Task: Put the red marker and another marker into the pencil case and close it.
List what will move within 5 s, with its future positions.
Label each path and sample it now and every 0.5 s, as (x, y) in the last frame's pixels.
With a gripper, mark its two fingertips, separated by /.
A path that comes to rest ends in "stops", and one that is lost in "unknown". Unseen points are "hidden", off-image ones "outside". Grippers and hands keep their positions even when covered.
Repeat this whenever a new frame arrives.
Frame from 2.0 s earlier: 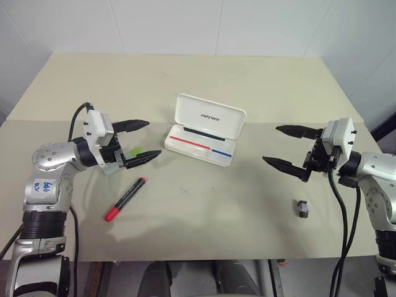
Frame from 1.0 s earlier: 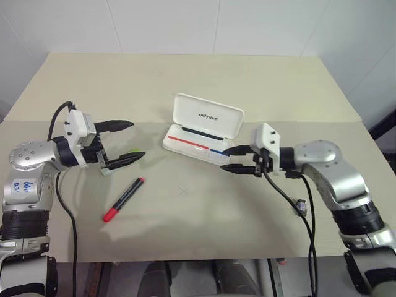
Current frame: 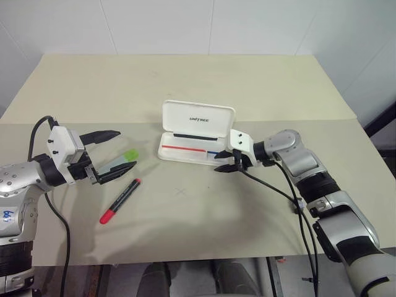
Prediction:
white pencil case: (196, 133) (198, 137) (198, 157) (194, 165) (193, 168) (192, 169) (192, 169) (193, 169) (192, 168) stops
small grey eraser: (298, 205) (297, 205) (295, 204) (295, 204) (295, 204) (295, 204) (295, 204) (295, 205) (293, 203) (291, 201) (290, 200)
left gripper: (121, 132)/(137, 162) (124, 130)/(139, 160) (126, 130)/(140, 160) (131, 138)/(142, 169) (138, 145)/(145, 178) (144, 152)/(147, 186) (137, 160)/(140, 193) (115, 176)/(125, 201) (123, 183)/(131, 201) (131, 190)/(136, 200) (135, 194)/(139, 200)
right gripper: (214, 157)/(213, 170) (219, 165)/(218, 173) (222, 185)/(221, 190) (218, 195)/(218, 200) (218, 189)/(219, 198) (222, 169)/(224, 189) (234, 136)/(234, 172) (226, 129)/(225, 167) (223, 130)/(222, 167) (221, 130)/(219, 168) (220, 135)/(220, 173)

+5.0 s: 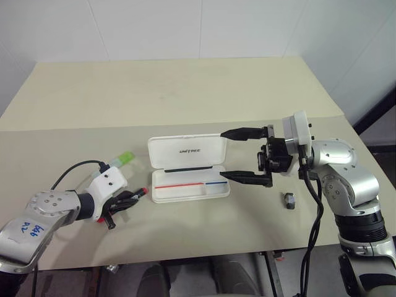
white pencil case: (189, 168) (192, 172) (200, 170) (202, 169) (203, 169) (204, 168) (201, 169) (201, 169) (203, 168) (201, 167) (199, 168)
red and black marker: (122, 205) (109, 204) (146, 181) (171, 176) (185, 178) (199, 181) (197, 179) (197, 179) (199, 178) (196, 177) (195, 178)
green-capped highlighter: (113, 166) (111, 167) (121, 161) hidden hidden hidden (123, 161) (123, 161) (126, 160) (124, 160) (126, 165)
small grey eraser: (290, 200) (297, 209) (303, 210) (304, 211) (305, 211) (306, 211) (303, 210) (304, 210) (304, 210) (301, 207) (301, 208)
left gripper: (135, 194)/(139, 200) (123, 194)/(126, 203) (162, 173)/(162, 183) (186, 164)/(187, 178) (204, 162)/(203, 179) (222, 160)/(220, 181) (147, 157)/(147, 190) (107, 154)/(114, 179) (119, 147)/(127, 171) (120, 155)/(124, 166) (123, 160)/(124, 172)
right gripper: (220, 135)/(220, 173) (222, 137)/(222, 174) (241, 147)/(239, 182) (250, 149)/(246, 184) (251, 148)/(246, 183) (251, 146)/(245, 182) (230, 139)/(228, 178) (221, 141)/(220, 180) (220, 142)/(220, 181) (222, 141)/(221, 181) (231, 141)/(228, 179)

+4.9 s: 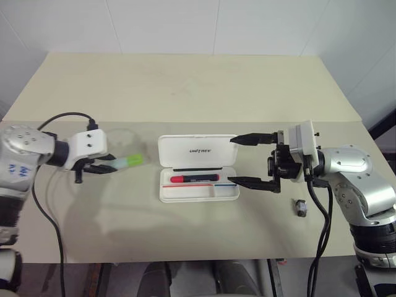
green-capped highlighter: (119, 163) (153, 174) (187, 184) (189, 188) (189, 192) stops
left gripper: (116, 158)/(118, 170) (150, 167)/(151, 180) (184, 177)/(184, 191) (187, 181)/(186, 195) (188, 180)/(186, 198) (196, 173)/(193, 197) (184, 155)/(181, 188) (185, 159)/(184, 194) (190, 160)/(190, 192) (186, 159)/(186, 192) (184, 161)/(185, 194)
right gripper: (230, 140)/(227, 178) (238, 145)/(234, 182) (247, 150)/(241, 186) (251, 149)/(242, 185) (252, 148)/(243, 183) (252, 146)/(243, 181) (272, 156)/(261, 185) (306, 179)/(291, 201) (328, 198)/(303, 211) (321, 198)/(297, 204) (298, 202)/(288, 207)

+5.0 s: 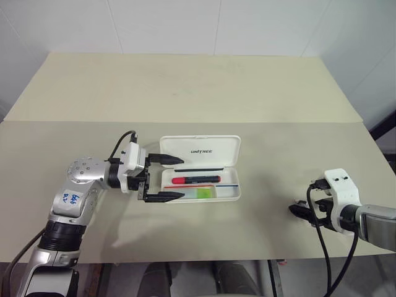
small grey eraser: (301, 209) (291, 197) (281, 185) (245, 190) (231, 191) (226, 191) stops
left gripper: (184, 161)/(185, 194) (183, 160)/(184, 193) (181, 158)/(183, 192) (178, 159)/(179, 192) (176, 160)/(179, 193) (174, 158)/(178, 192) (174, 156)/(178, 190) (170, 148)/(174, 181) (163, 150)/(164, 159) (153, 124)/(153, 127) (168, 129)/(168, 132)
right gripper: (298, 202)/(288, 207) (285, 190)/(278, 195) (271, 178)/(267, 182) (234, 185)/(233, 192) (220, 187)/(219, 194) (219, 182)/(217, 194) (219, 161)/(217, 187) (251, 145)/(244, 176) (264, 130)/(256, 162) (255, 127)/(248, 159) (251, 125)/(244, 156)

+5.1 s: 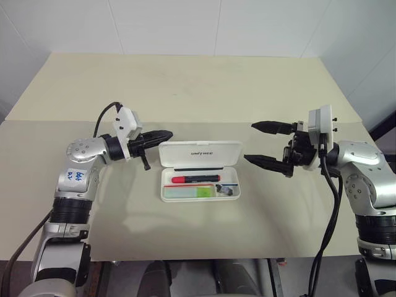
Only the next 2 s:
white pencil case: (200, 171) (202, 183) stops
left gripper: (172, 132)/(173, 135) (184, 172)/(184, 174) (194, 181)/(194, 183) (170, 156)/(175, 169) (139, 133)/(152, 160)
right gripper: (251, 125)/(244, 156) (249, 125)/(241, 156) (247, 129)/(238, 160) (252, 132)/(244, 163) (260, 134)/(253, 166)

